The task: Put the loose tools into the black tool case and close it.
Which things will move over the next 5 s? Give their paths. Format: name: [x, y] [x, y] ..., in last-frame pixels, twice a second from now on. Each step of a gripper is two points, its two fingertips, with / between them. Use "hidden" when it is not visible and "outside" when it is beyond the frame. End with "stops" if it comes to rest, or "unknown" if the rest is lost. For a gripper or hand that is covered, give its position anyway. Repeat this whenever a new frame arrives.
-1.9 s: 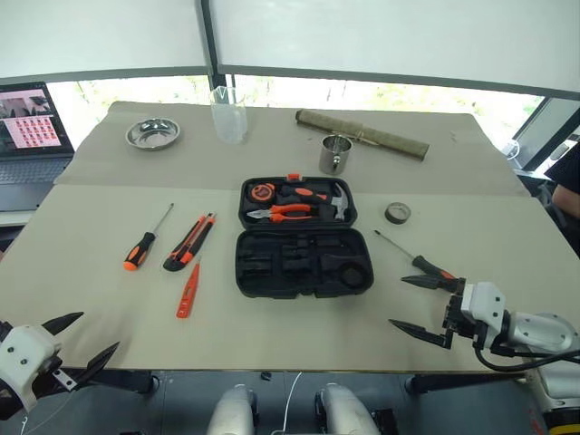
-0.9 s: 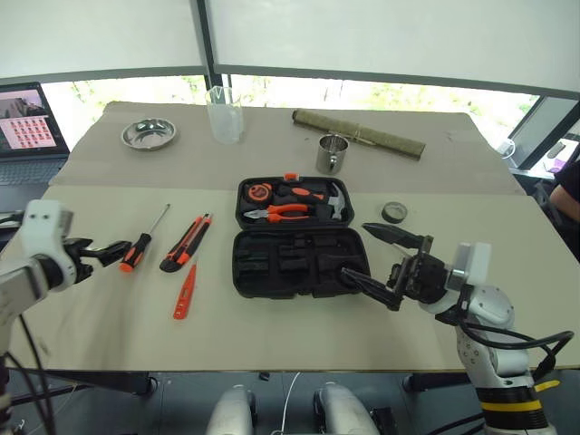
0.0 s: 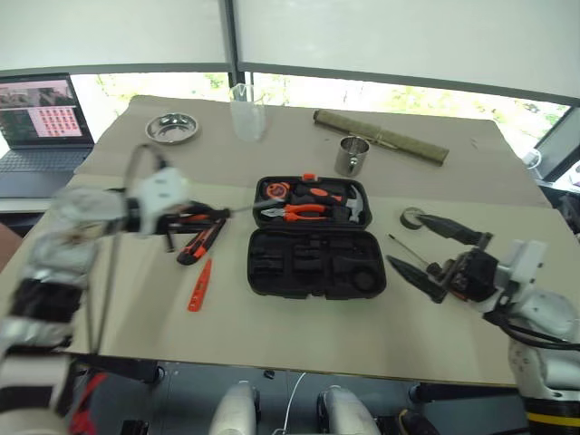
black and orange screwdriver: [227, 211] [295, 234] [295, 238] [298, 238] [301, 241] [297, 242] stops
black and orange screwdriver: [435, 270] [426, 264] [428, 265] [432, 266] [432, 267] [428, 265] [427, 265] [418, 261] [377, 254] [336, 246] [318, 245]
orange voltage tester pen: [201, 284] [191, 287] [194, 287] [198, 286] hidden [195, 289] [195, 289] [195, 289] [194, 289] [194, 288] [190, 290]
orange and black utility knife: [202, 238] [192, 241] hidden hidden hidden [196, 244] [196, 244] [196, 244] [195, 243] [195, 241] [190, 243]
roll of black tape: [413, 218] [401, 213] [404, 214] [408, 215] [408, 217] [403, 215] [402, 215] [402, 215] hidden hidden hidden
left gripper: [217, 211]/[230, 215] [292, 230]/[295, 237] [291, 234]/[295, 241] [295, 233]/[299, 239] [300, 237]/[303, 241] [244, 203]/[256, 231] [235, 222]/[246, 263] [246, 248]/[253, 295] [230, 254]/[243, 297] [213, 260]/[232, 300] [208, 259]/[229, 299]
right gripper: [415, 216]/[386, 256] [430, 244]/[401, 281] [430, 247]/[402, 283] [427, 247]/[398, 282] [425, 247]/[396, 282] [476, 271]/[441, 299] [479, 263]/[449, 289] [456, 252]/[437, 275] [411, 246]/[400, 264] [365, 240]/[364, 254] [339, 239]/[341, 250]

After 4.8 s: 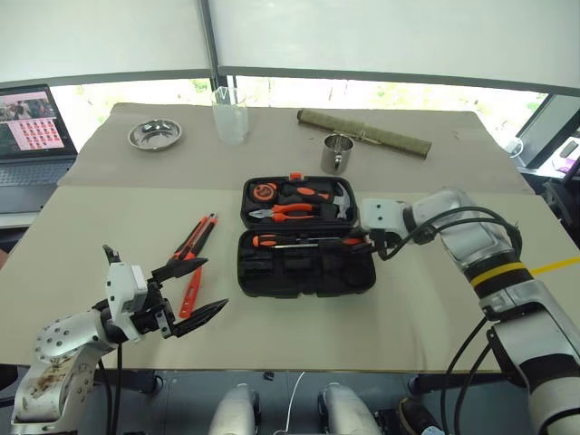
orange voltage tester pen: [190, 290] [189, 291] [188, 292] [187, 293] [185, 294] [185, 293] [188, 291] [190, 271] [225, 248] [280, 256] [277, 258]
left gripper: [208, 259]/[229, 299] [207, 259]/[228, 298] [206, 259]/[227, 296] [204, 258]/[227, 295] [117, 287]/[153, 310] [91, 299]/[133, 311] [140, 296]/[168, 302] [179, 280]/[194, 284] [207, 258]/[218, 264] [261, 256]/[264, 263] [266, 251]/[269, 259]
right gripper: [345, 238]/[347, 250] [331, 240]/[332, 249] [316, 242]/[317, 249] [304, 243]/[305, 248] [332, 242]/[329, 270] [359, 238]/[352, 285] [358, 236]/[353, 291] [362, 235]/[356, 290] [387, 237]/[377, 286] [391, 245]/[380, 290] [388, 246]/[376, 292]

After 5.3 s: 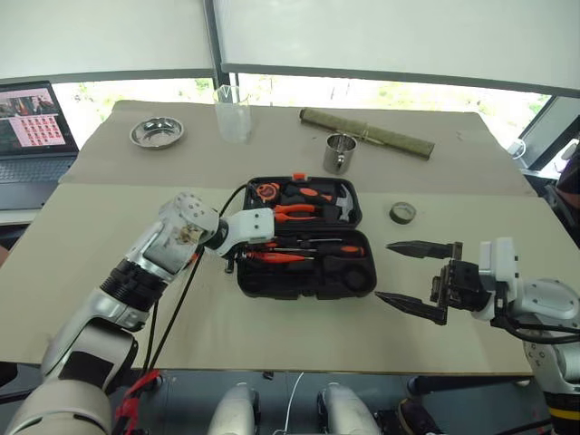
orange and black utility knife: [193, 242] [196, 241] [198, 240] [192, 243] [192, 243] [198, 240] [196, 239] [289, 274] [295, 277] [296, 280] [299, 280]
left gripper: [270, 244]/[273, 251] [290, 231]/[290, 254] [290, 254]/[292, 259] [285, 257]/[288, 262] [157, 254]/[185, 272] [132, 238]/[167, 248] [191, 239]/[205, 247] [274, 275]/[277, 290] [278, 275]/[281, 289] [302, 235]/[315, 264] [289, 267]/[291, 272]
right gripper: [385, 247]/[374, 293] [383, 247]/[372, 292] [379, 249]/[368, 294] [378, 248]/[367, 293] [381, 238]/[367, 284] [367, 227]/[351, 273] [370, 221]/[351, 266] [393, 251]/[379, 297] [404, 249]/[386, 293] [402, 251]/[383, 295] [395, 250]/[378, 293]

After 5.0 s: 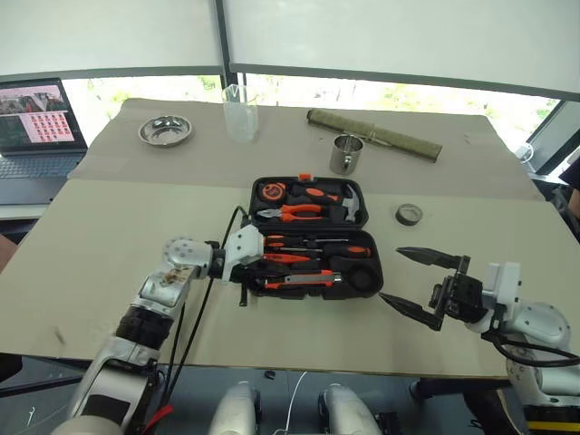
orange and black utility knife: [299, 280] [299, 282] [300, 283] [294, 281] [293, 283] [292, 283] [298, 281] [298, 281] [297, 281] [295, 281] [292, 290]
roll of black tape: [409, 215] [409, 217] [410, 218] [402, 214] [402, 212] [399, 213] [357, 261] [362, 275] [360, 278] [360, 279] [359, 293]
left gripper: [289, 267]/[291, 272] [294, 269]/[295, 274] [314, 256]/[320, 269] [225, 218]/[239, 252] [240, 213]/[256, 243] [246, 221]/[260, 256] [246, 257]/[252, 302] [242, 259]/[249, 303] [242, 240]/[247, 264] [247, 224]/[249, 227] [252, 225]/[254, 229]
right gripper: [395, 250]/[378, 293] [395, 247]/[375, 289] [426, 241]/[399, 276] [471, 256]/[438, 278] [411, 202]/[393, 227] [398, 205]/[393, 218] [358, 263]/[356, 272] [364, 275]/[364, 289] [361, 252]/[362, 266] [362, 231]/[362, 236] [361, 235]/[361, 240]

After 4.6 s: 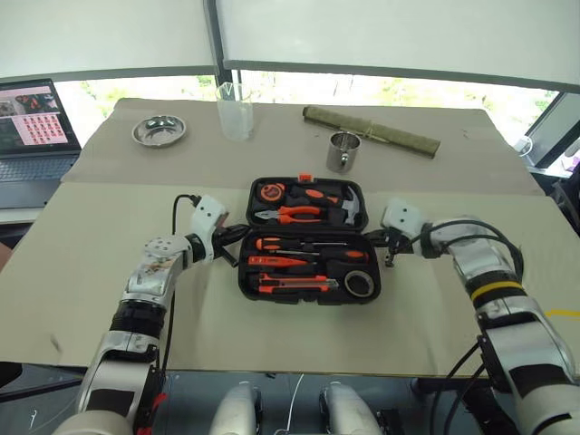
black and orange screwdriver: [297, 244] [298, 250] [298, 257] [297, 261] [296, 260] [291, 259] [285, 264] hidden hidden hidden hidden
black and orange screwdriver: [323, 255] [324, 263] [325, 271] [324, 275] [322, 273] [317, 270] [313, 275] hidden hidden hidden hidden
orange voltage tester pen: [280, 262] [279, 269] [278, 275] [277, 279] [276, 278] [271, 277] [266, 283] hidden hidden hidden hidden
orange and black utility knife: [294, 284] [292, 292] [290, 300] [288, 305] [288, 303] [284, 301] [279, 307] hidden hidden hidden hidden
roll of black tape: [359, 284] [359, 295] [360, 306] [359, 311] [357, 308] [354, 302] [350, 308] hidden hidden hidden hidden
black tool case: [309, 242] [309, 249] [309, 257] [308, 261] [307, 258] [302, 255] [300, 272] [302, 286] [299, 286] [290, 266] [294, 259]
left gripper: [249, 227]/[251, 230] [253, 225]/[255, 229] [257, 224]/[258, 228] [265, 221]/[265, 227] [262, 216]/[262, 222] [245, 218]/[246, 224] [224, 237]/[228, 242] [226, 240]/[228, 244] [236, 253]/[237, 257] [222, 264]/[223, 269] [235, 239]/[236, 243]
right gripper: [362, 235]/[362, 239] [361, 235]/[361, 240] [360, 235]/[360, 241] [359, 233]/[359, 240] [363, 230]/[363, 236] [362, 227]/[361, 232] [376, 254]/[371, 260] [388, 315]/[387, 319] [363, 337]/[363, 341] [336, 276]/[336, 281] [355, 274]/[355, 277]

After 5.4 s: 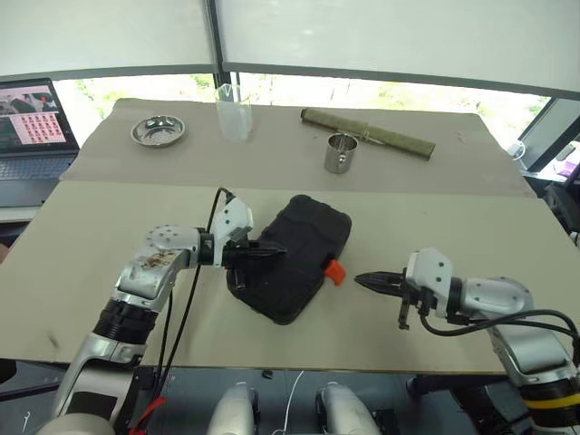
black tool case: [290, 259] [290, 259] [290, 259] [290, 259] [285, 256] [284, 256] [283, 256] [283, 256] [283, 256] [276, 257] [269, 257]
right gripper: [354, 277]/[354, 280] [342, 276]/[342, 280] [338, 278]/[338, 282] [335, 277]/[335, 281] [326, 275]/[326, 279] [324, 265]/[324, 268] [324, 265]/[324, 269] [325, 266]/[325, 270] [326, 266]/[326, 270] [319, 267]/[319, 270] [312, 267]/[312, 271]

